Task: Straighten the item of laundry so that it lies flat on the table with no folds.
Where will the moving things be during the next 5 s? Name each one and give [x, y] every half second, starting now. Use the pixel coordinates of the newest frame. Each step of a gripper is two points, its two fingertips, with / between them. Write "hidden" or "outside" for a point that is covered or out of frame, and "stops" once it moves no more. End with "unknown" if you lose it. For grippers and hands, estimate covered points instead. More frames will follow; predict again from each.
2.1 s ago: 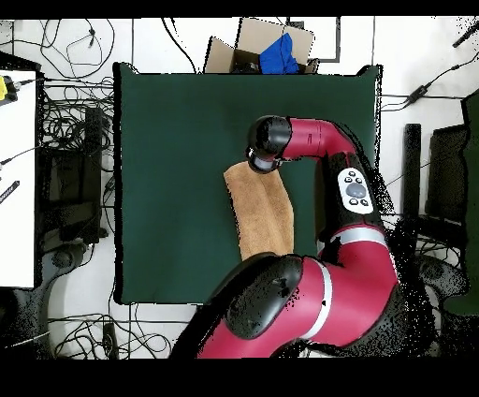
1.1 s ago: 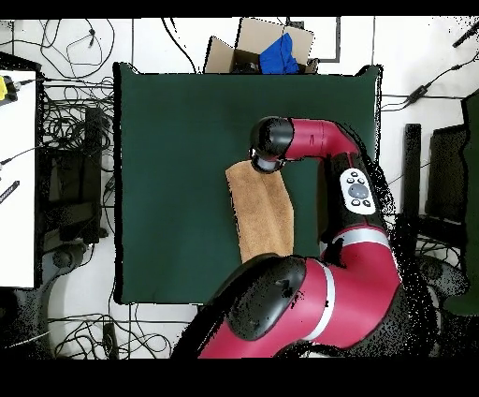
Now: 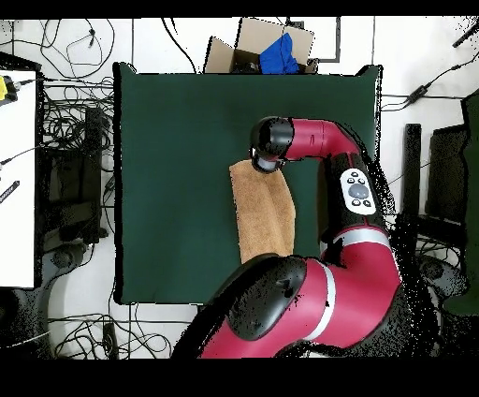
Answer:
tan towel: [263, 213] [263, 213] [263, 212] [264, 211] [264, 210] [264, 205] [262, 193] [259, 188] [258, 184] [257, 180] [257, 175]
gripper: [268, 159]/[268, 159] [268, 159]/[268, 159] [269, 158]/[269, 158] [270, 157]/[270, 157] [271, 155]/[271, 155] [270, 148]/[270, 148] [258, 137]/[258, 137] [254, 135]/[254, 135] [256, 135]/[256, 135] stops

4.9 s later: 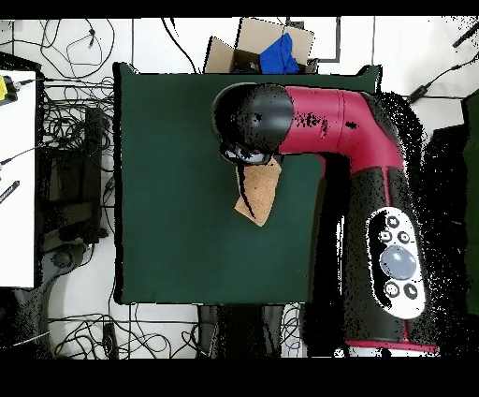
tan towel: [257, 176] [259, 170] [262, 166] [274, 149] [277, 143] [290, 130] [301, 122] [304, 120] [304, 123] [310, 122] [317, 122]
gripper: [259, 134]/[259, 134] [265, 136]/[265, 136] [278, 135]/[278, 135] [290, 126]/[290, 126] [301, 114]/[301, 114] [319, 99]/[319, 99] [335, 88]/[335, 88] [339, 88]/[339, 88] [336, 91]/[336, 91] [345, 91]/[345, 91] [355, 94]/[355, 94]

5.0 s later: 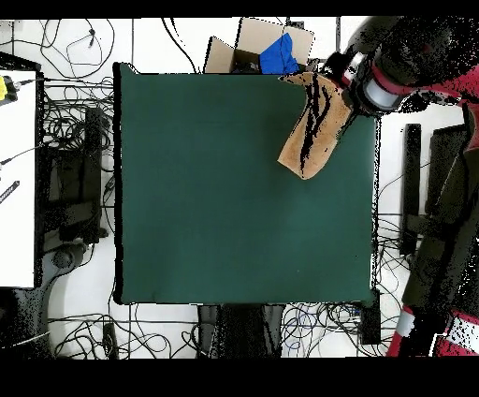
tan towel: [317, 122] [329, 124] [329, 124] [322, 123] [303, 120] [270, 112] [266, 112] [255, 115] [258, 118] [255, 124] [251, 127]
gripper: [355, 94]/[355, 94] [366, 94]/[366, 94] [364, 94]/[364, 94] [349, 86]/[349, 86] [313, 84]/[313, 84] [287, 74]/[287, 74] [269, 75]/[269, 75] [264, 80]/[264, 80] [261, 92]/[261, 92] [261, 102]/[261, 102] [249, 104]/[249, 104]

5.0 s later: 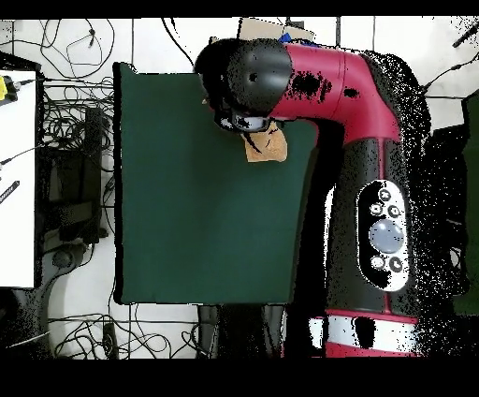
tan towel: [251, 127] [244, 133] [238, 138] [232, 142] [228, 146] [224, 150] [220, 154] [217, 159] [215, 161] stops
gripper: [249, 104]/[249, 104] [239, 117]/[239, 117] [225, 130]/[225, 130] [218, 145]/[218, 145] [212, 151]/[212, 151] [218, 161]/[218, 161] [215, 178]/[215, 178] [209, 192]/[209, 192] [201, 196]/[201, 196] [195, 189]/[210, 191] [200, 189]/[217, 191]

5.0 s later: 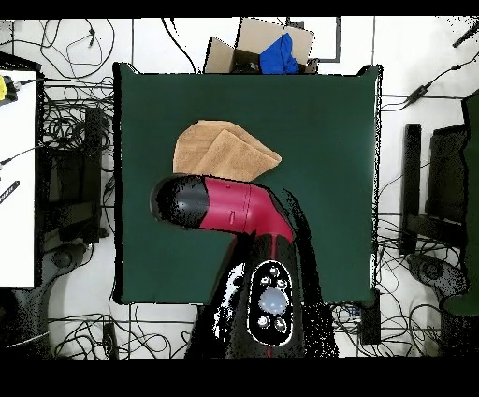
gripper: [200, 188]/[217, 191] [197, 186]/[214, 189] [205, 174]/[222, 177] [211, 153]/[228, 156] [219, 135]/[237, 138] [233, 115]/[251, 119] [234, 109]/[251, 112] [235, 103]/[252, 106] [235, 99]/[252, 102] [234, 96]/[251, 99] [232, 93]/[248, 96]

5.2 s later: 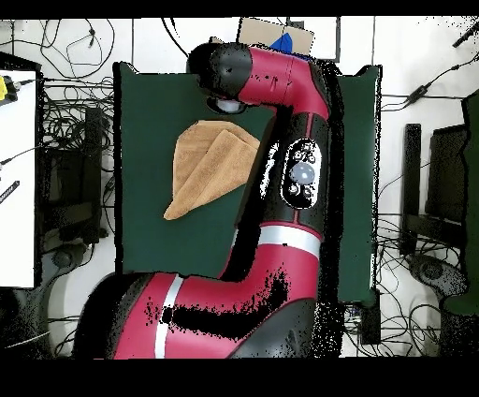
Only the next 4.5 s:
gripper: [231, 92]/[247, 95] [229, 95]/[245, 98] [228, 96]/[243, 99] [227, 97]/[243, 100] [227, 98]/[243, 100] [227, 104]/[242, 106] [227, 110]/[241, 113] stops

